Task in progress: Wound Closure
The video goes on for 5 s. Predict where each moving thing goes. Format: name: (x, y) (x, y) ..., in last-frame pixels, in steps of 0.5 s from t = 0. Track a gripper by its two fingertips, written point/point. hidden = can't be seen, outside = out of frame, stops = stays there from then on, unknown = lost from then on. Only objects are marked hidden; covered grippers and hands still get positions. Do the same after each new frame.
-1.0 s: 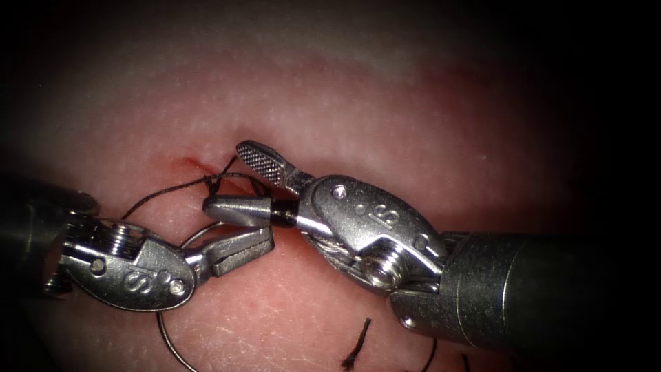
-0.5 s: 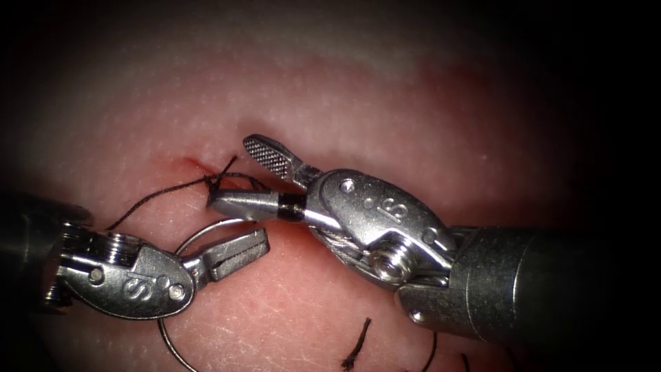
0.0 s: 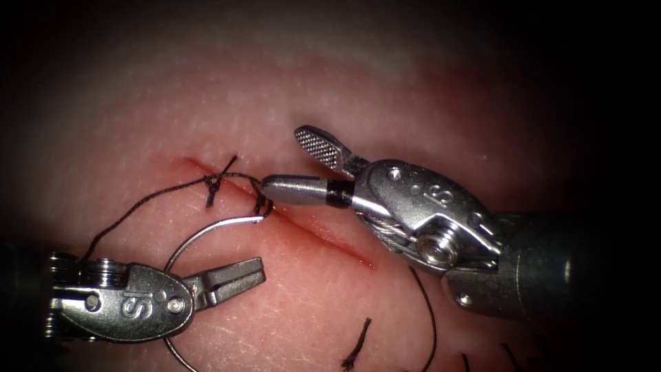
curved suture needle with black thread: (180, 275) (180, 275) (180, 275) (178, 275) (182, 274) (191, 277) (188, 252) (210, 230) (239, 210) (268, 190) (279, 190)
left gripper: (260, 263)/(264, 278) (214, 237)/(258, 333) (183, 240)/(230, 331) (162, 242)/(208, 325) (166, 249)/(204, 321) (191, 272)/(202, 296) (188, 256)/(193, 267) (211, 233)/(218, 243) (242, 210)/(251, 221) (274, 187)/(284, 198) (279, 184)/(298, 199)
right gripper: (296, 129)/(261, 186) (301, 135)/(264, 191) (301, 145)/(266, 202) (303, 155)/(268, 211) (306, 160)/(271, 216) (311, 164)/(276, 222) (317, 169)/(283, 227) (321, 159)/(286, 208) (326, 144)/(288, 185) (330, 129)/(291, 161) (315, 133)/(286, 157)

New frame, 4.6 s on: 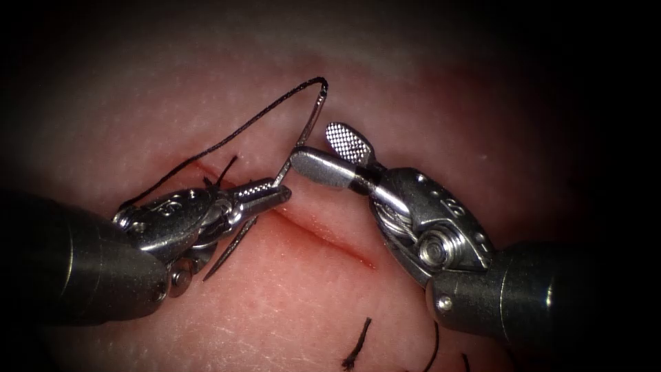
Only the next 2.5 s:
curved suture needle with black thread: (274, 186) (281, 192) (288, 197) (300, 203) (320, 211) (336, 217)
left gripper: (280, 183)/(290, 193) (279, 185)/(300, 201) (278, 186)/(309, 208) (270, 189)/(317, 222) (252, 192)/(324, 244) (239, 195)/(328, 262)
right gripper: (330, 126)/(291, 156) (311, 134)/(285, 157) (292, 143)/(279, 158) (288, 150)/(283, 160) (307, 155)/(302, 166) (322, 159)/(317, 170)

